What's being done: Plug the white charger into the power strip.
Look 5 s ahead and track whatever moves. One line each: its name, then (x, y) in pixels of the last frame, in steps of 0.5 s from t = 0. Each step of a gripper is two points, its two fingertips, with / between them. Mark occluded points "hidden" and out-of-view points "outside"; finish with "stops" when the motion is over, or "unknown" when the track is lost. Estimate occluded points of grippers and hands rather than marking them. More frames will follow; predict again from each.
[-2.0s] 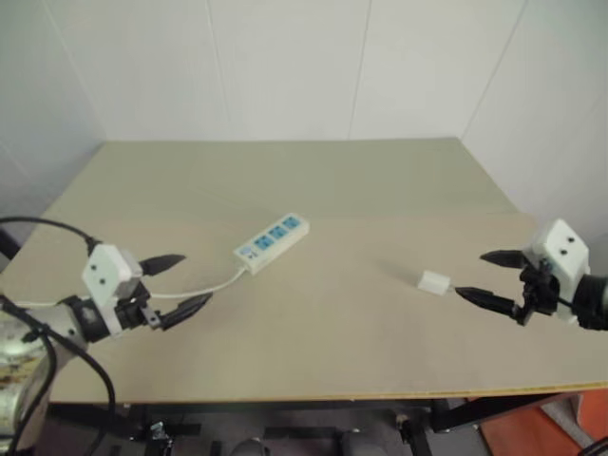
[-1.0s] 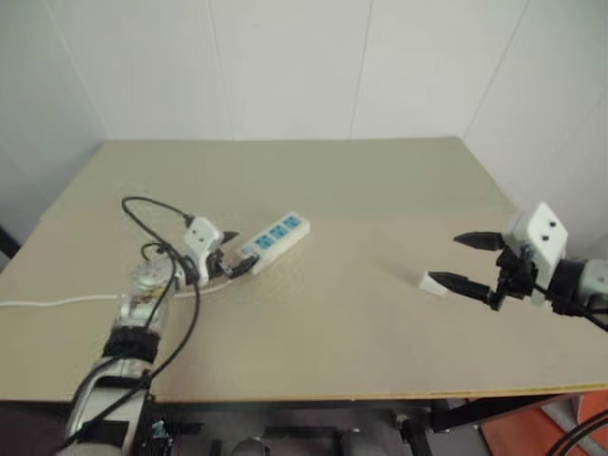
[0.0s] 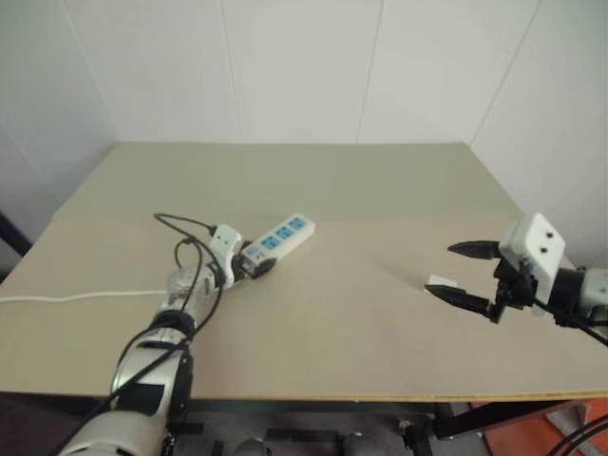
white power strip with blue sockets: (278, 243) (295, 258) (311, 273) (322, 299) (326, 318) stops
left gripper: (257, 243)/(277, 259) (271, 254)/(288, 276) (285, 265)/(298, 292) (294, 285)/(302, 318) (296, 300)/(303, 336) stops
right gripper: (447, 249)/(424, 286) (445, 248)/(423, 286) (444, 247)/(423, 287) (441, 251)/(423, 291) (430, 254)/(418, 294) (431, 251)/(417, 285) (430, 263)/(419, 297) (425, 264)/(416, 297) (426, 266)/(417, 296) (427, 274)/(420, 297) (427, 282)/(423, 297)

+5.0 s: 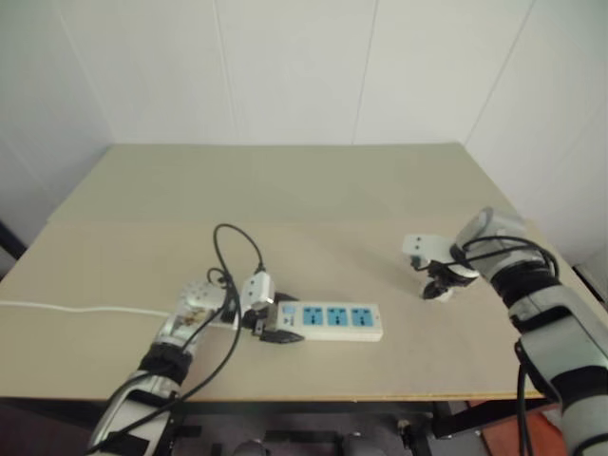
white charger: (438, 289) (436, 280) (370, 252) (329, 278) (305, 290) (304, 290) (301, 292) (303, 293) (305, 297) (306, 300) (307, 302)
right gripper: (427, 282)/(423, 297) (424, 274)/(419, 289) (358, 243)/(353, 256) (317, 267)/(313, 281) (294, 281)/(290, 296) (294, 282)/(290, 297) (290, 283)/(287, 298) (293, 285)/(289, 299) (295, 288)/(291, 302) (296, 290)/(292, 303) (297, 293)/(293, 307)

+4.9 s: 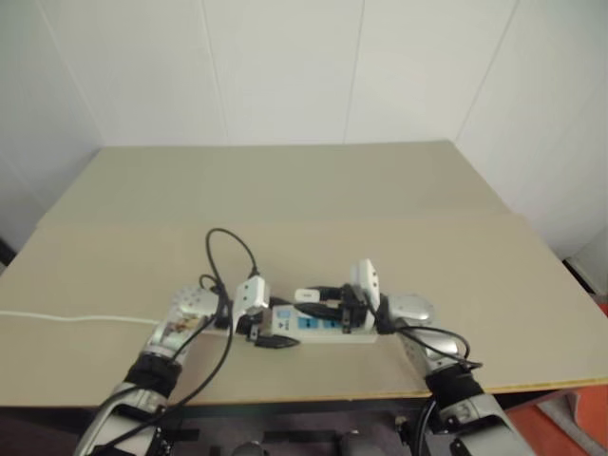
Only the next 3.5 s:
white charger: (307, 301) (310, 307) (309, 309) stops
left gripper: (295, 304)/(300, 343) (295, 309)/(301, 347) (294, 309)/(299, 348) (294, 310)/(300, 349) (291, 313)/(297, 351) (291, 310)/(296, 353) (278, 302)/(280, 343) (237, 292)/(245, 332)
right gripper: (296, 292)/(293, 305) (300, 297)/(296, 313) (298, 299)/(295, 316) (302, 299)/(299, 319) (317, 292)/(314, 330) (332, 291)/(328, 328) (376, 278)/(369, 314) (430, 282)/(414, 315)

